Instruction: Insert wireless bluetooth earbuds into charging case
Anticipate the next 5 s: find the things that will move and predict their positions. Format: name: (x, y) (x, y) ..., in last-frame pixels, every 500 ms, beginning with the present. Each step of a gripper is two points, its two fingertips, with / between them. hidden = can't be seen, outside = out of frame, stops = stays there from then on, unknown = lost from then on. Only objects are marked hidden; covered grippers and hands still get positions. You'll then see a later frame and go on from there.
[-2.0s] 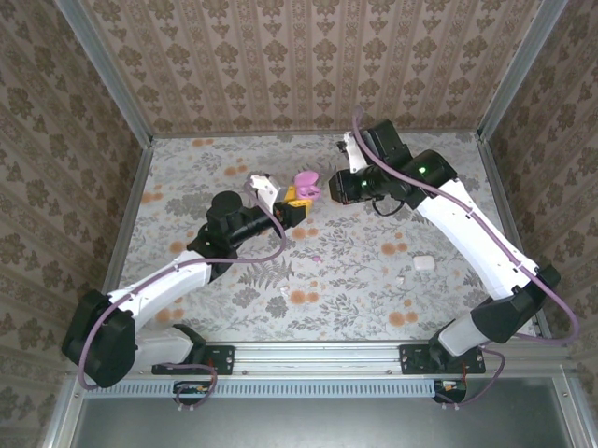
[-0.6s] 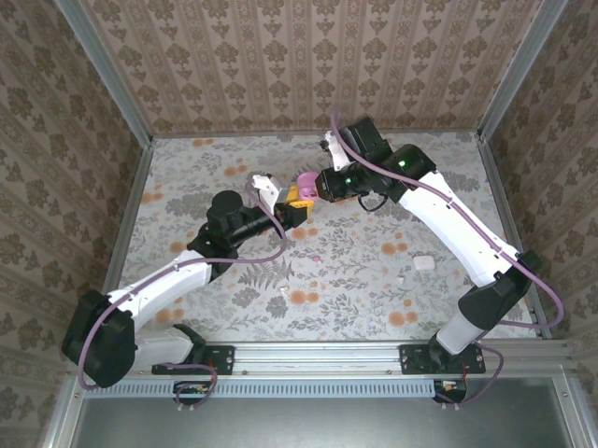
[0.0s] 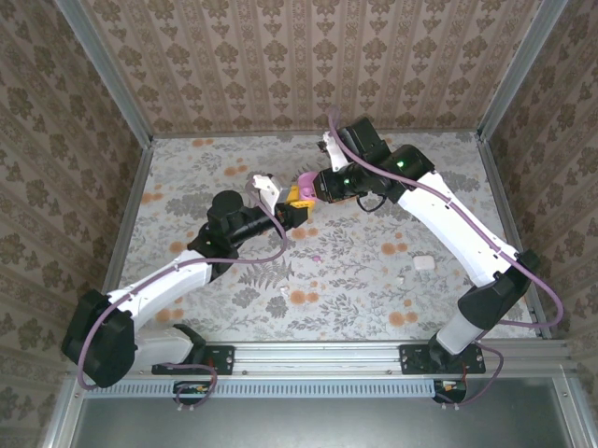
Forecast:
pink charging case: (309, 187) (309, 187) (306, 183) (298, 182) (286, 184) (284, 184) (284, 184) (285, 184) (289, 184) (293, 185) (295, 186)
pink earbud: hidden hidden (311, 188) (305, 188) (294, 189) (292, 189) (292, 189) (293, 189) (296, 190) (300, 191) (302, 191)
pink earbud: (317, 259) (317, 259) (317, 259) (317, 259) (317, 259) (317, 259) (317, 259) (323, 259) (346, 260) (349, 261) (349, 264)
robot's left gripper: (306, 191)/(313, 199) (306, 191)/(313, 199) (305, 190)/(312, 198) (288, 187)/(295, 196) (278, 189)/(287, 198) (278, 190)/(287, 198) (278, 189)/(287, 198) (279, 189)/(287, 198) (283, 191)/(291, 199) (289, 192)/(297, 199) (289, 191)/(297, 199)
robot's right gripper: (316, 189)/(323, 187) (312, 191)/(323, 188) (329, 186)/(340, 184) (338, 221)/(349, 223) (319, 252)/(328, 253) (309, 254)/(320, 254) (309, 259)/(320, 257) (315, 259)/(323, 257) (343, 259)/(351, 260) (343, 258)/(354, 259) (340, 264)/(351, 265)

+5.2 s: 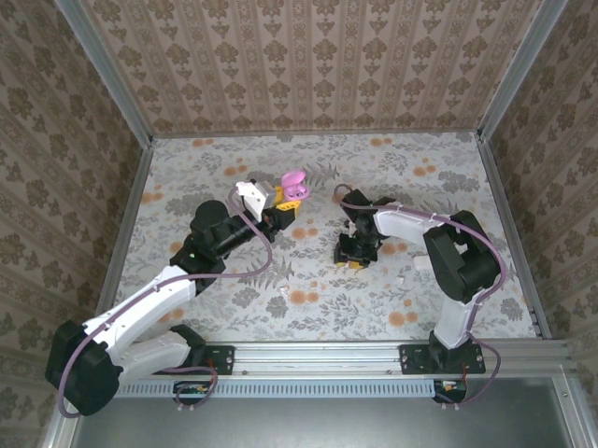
pink charging case: (295, 186) (295, 186) (295, 186) (295, 186) (295, 186) (295, 186) (296, 186) (302, 190) (313, 195) (322, 194) (325, 195)
pink earbud: (302, 191) (302, 191) (302, 191) (302, 191) (302, 191) (302, 191) (302, 192) (308, 196) (319, 201) (326, 201) hidden
robot's left gripper: (290, 191)/(298, 199) (290, 191)/(298, 199) (290, 191)/(298, 199) (290, 191)/(298, 199) (290, 191)/(298, 199) (290, 192)/(298, 199) (290, 191)/(298, 199) (295, 194)/(302, 202) (309, 200)/(316, 208) (317, 198)/(324, 207) (320, 200)/(327, 209)
robot's right gripper: (338, 264)/(349, 267) (332, 262)/(343, 264) (338, 254)/(348, 254) (337, 260)/(347, 259) (336, 260)/(344, 260) (335, 261)/(343, 260) (336, 258)/(342, 258) (341, 233)/(347, 232) (342, 203)/(348, 203) (332, 201)/(339, 201) (323, 200)/(330, 200)

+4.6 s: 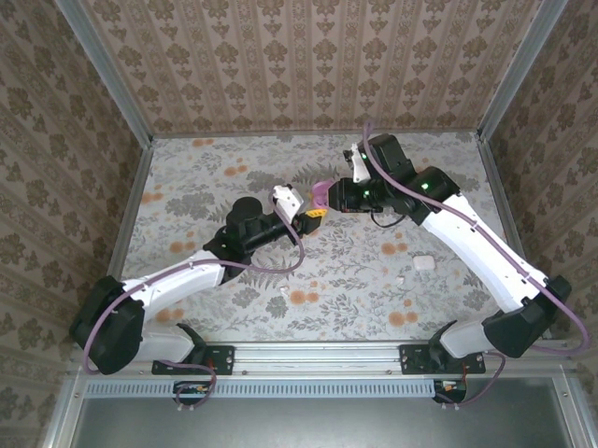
robot's left gripper: (318, 199)/(325, 207) (320, 200)/(327, 208) (319, 199)/(326, 208) (319, 199)/(326, 208) (319, 199)/(326, 208) (319, 198)/(326, 206) (319, 198)/(326, 206) (318, 194)/(325, 203) (321, 192)/(327, 201) (320, 191)/(327, 201) (321, 186)/(328, 195)
robot's right gripper: (329, 199)/(335, 199) (322, 201)/(329, 201) (320, 202)/(327, 202) (319, 200)/(325, 200) (317, 201)/(326, 201) (317, 198)/(327, 198) (331, 189)/(338, 189) (347, 165)/(358, 169) (326, 164)/(336, 171) (327, 179)/(336, 186) (327, 178)/(332, 189)

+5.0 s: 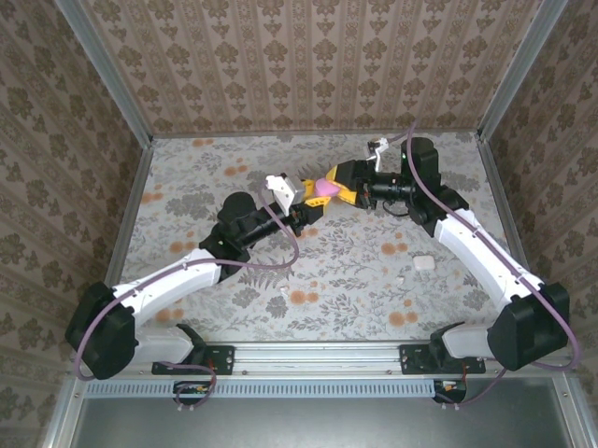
pink charging case: (326, 188) (326, 186) (325, 185) (326, 196) (328, 208) (329, 217) stops
robot's left gripper: (321, 186)/(328, 195) (321, 181)/(328, 190) (320, 181)/(329, 191) (309, 182)/(327, 202) (277, 180)/(300, 196) (264, 180)/(289, 196) (264, 181)/(289, 196) (265, 181)/(289, 195) (266, 181)/(290, 196) (261, 179)/(289, 194) (261, 179)/(289, 194)
robot's right gripper: (327, 178)/(332, 189) (325, 177)/(327, 188) (327, 179)/(328, 186) (340, 172)/(342, 178) (340, 203)/(344, 209) (327, 210)/(332, 215) (327, 206)/(334, 214) (328, 206)/(337, 216) (341, 213)/(353, 223) (413, 214)/(438, 235) (420, 243)/(440, 266)

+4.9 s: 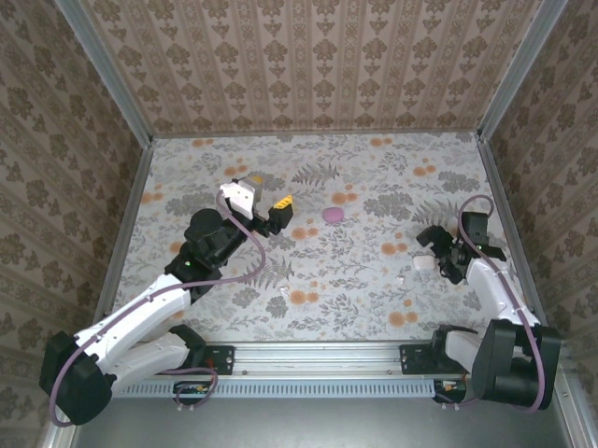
white charging case: (424, 262) (420, 261) (415, 261) (413, 258) (411, 254) (409, 250) (403, 257) (401, 260) (399, 259) (399, 259) hidden
robot's right gripper: (423, 240)/(444, 265) (415, 245)/(434, 264) (408, 248)/(424, 265) (385, 250)/(402, 266) (396, 234)/(417, 248) (395, 233)/(417, 242) (386, 245)/(408, 252) (386, 258)/(408, 261) (386, 261)/(404, 262) (387, 263)/(404, 264) (386, 254)/(400, 254)

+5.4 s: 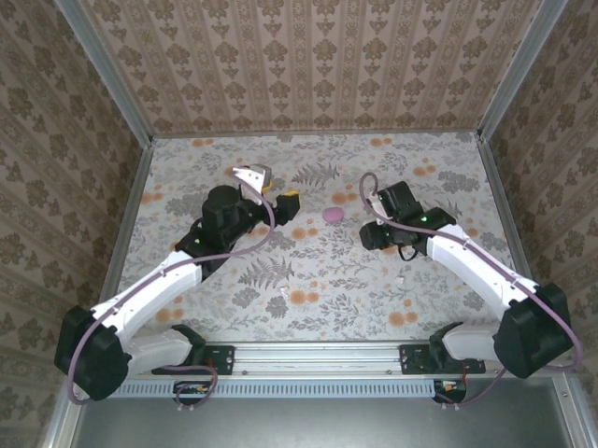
white charging case: hidden (336, 213) (334, 214) (331, 214) (327, 208) (321, 198) (314, 191) (307, 184) (308, 181) (310, 184) (311, 185)
robot's left gripper: (272, 182)/(297, 190) (304, 188)/(321, 197) (326, 199)/(336, 206) (333, 206)/(341, 210) (334, 212)/(337, 213) (325, 199)/(327, 201) (310, 188)/(313, 194) (306, 180)/(310, 185) (307, 176)/(311, 181) (308, 179)/(314, 187) (309, 181)/(314, 187)
robot's right gripper: (365, 237)/(378, 232) (338, 225)/(348, 214) (332, 224)/(342, 212) (330, 221)/(339, 209) (329, 222)/(339, 210) (331, 223)/(355, 202) (334, 180)/(347, 189) (312, 170)/(317, 186) (305, 165)/(306, 181) (310, 171)/(312, 182) (310, 172)/(317, 187)

